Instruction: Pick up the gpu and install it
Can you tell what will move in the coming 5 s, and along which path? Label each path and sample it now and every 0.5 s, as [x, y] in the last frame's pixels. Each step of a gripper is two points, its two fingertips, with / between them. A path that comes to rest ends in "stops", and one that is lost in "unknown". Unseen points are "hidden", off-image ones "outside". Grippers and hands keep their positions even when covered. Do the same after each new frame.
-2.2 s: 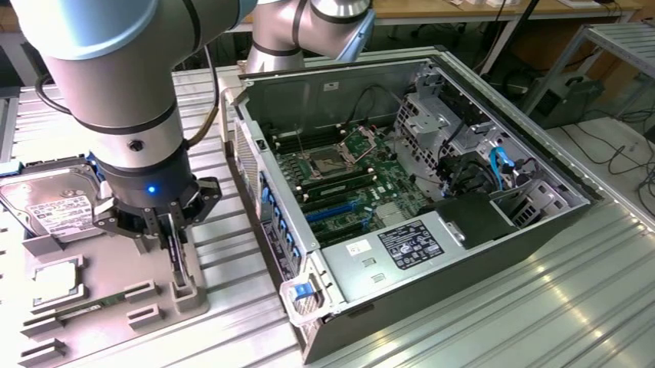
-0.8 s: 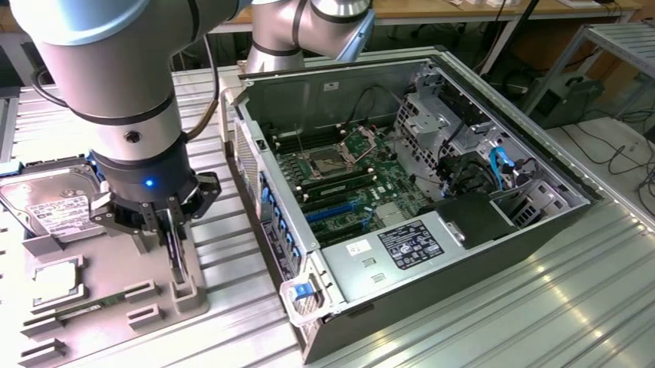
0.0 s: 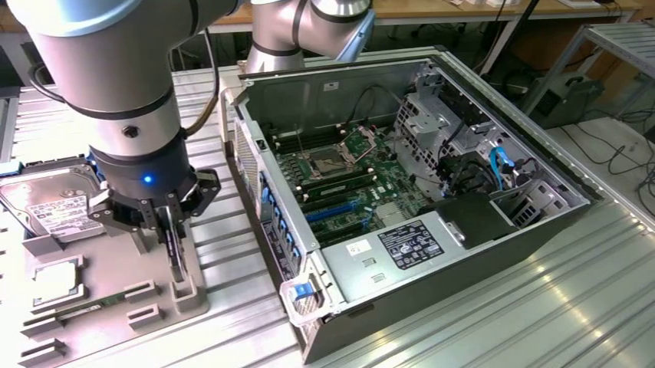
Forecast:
graphics card: [172, 239] [171, 237] [170, 236] [170, 234] [169, 232] [168, 230] [167, 227] [166, 225] [165, 222] [163, 219] [162, 215]
gripper: [179, 233]/[165, 237] [179, 232]/[165, 235] [178, 230]/[164, 234] [178, 228]/[163, 232] [177, 226]/[162, 229] [176, 222]/[161, 226] [175, 219]/[160, 223] [174, 217]/[159, 220] [173, 214]/[158, 218] [172, 210]/[156, 214] [170, 206]/[155, 210]

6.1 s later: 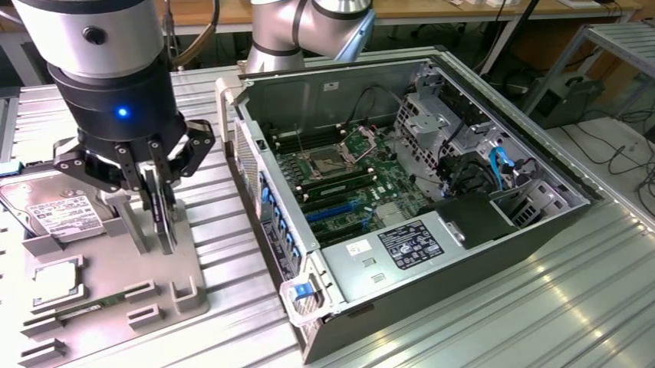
graphics card: [159, 208] [157, 204] [156, 200] [155, 196] [155, 193] [153, 190] [152, 186] [150, 181] [148, 176] [146, 172] [144, 165]
gripper: [168, 199]/[152, 203] [166, 194]/[149, 197] [165, 189]/[148, 193] [163, 186]/[146, 190] [163, 183]/[145, 187] [162, 181]/[144, 184] [161, 178]/[143, 181] [159, 173]/[141, 177] [158, 169]/[139, 172] [155, 162]/[136, 166] [153, 155]/[134, 159]

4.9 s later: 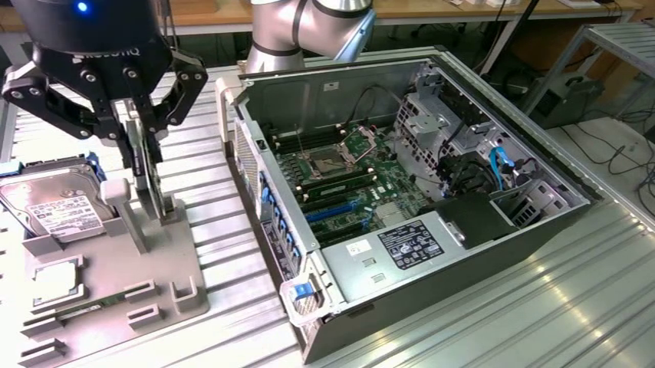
graphics card: [144, 167] [141, 161] [139, 155] [136, 150] [137, 150] [139, 149] [143, 148] [147, 148] [151, 147] [155, 146] [159, 145]
gripper: [154, 157]/[134, 160] [151, 150]/[131, 153] [149, 144]/[129, 148] [149, 141]/[128, 145] [149, 141]/[128, 145] [152, 141]/[131, 144] [155, 140]/[135, 144] [158, 140]/[138, 143] [162, 139]/[142, 142] [166, 138]/[146, 142] [170, 138]/[150, 141]

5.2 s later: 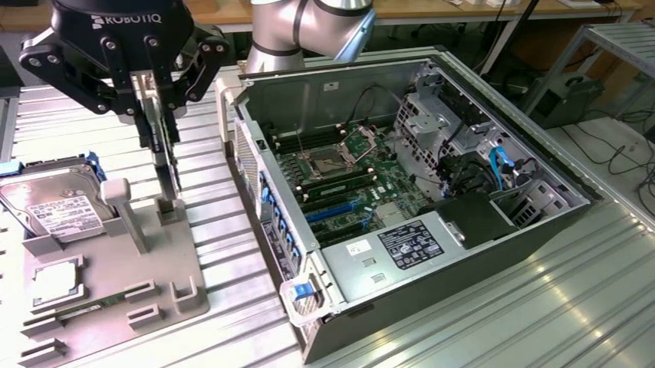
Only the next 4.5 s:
graphics card: [161, 144] [165, 143] [170, 142] [174, 141] [178, 140] [183, 139] [187, 138] [190, 137] [193, 137] [195, 136]
gripper: [171, 137]/[152, 141] [175, 137]/[155, 140] [179, 136]/[159, 139] [182, 135]/[163, 139] [186, 135]/[167, 138] [189, 134]/[170, 138] [194, 133]/[175, 137] [198, 133]/[179, 136] [201, 132]/[182, 135] [205, 131]/[186, 135]

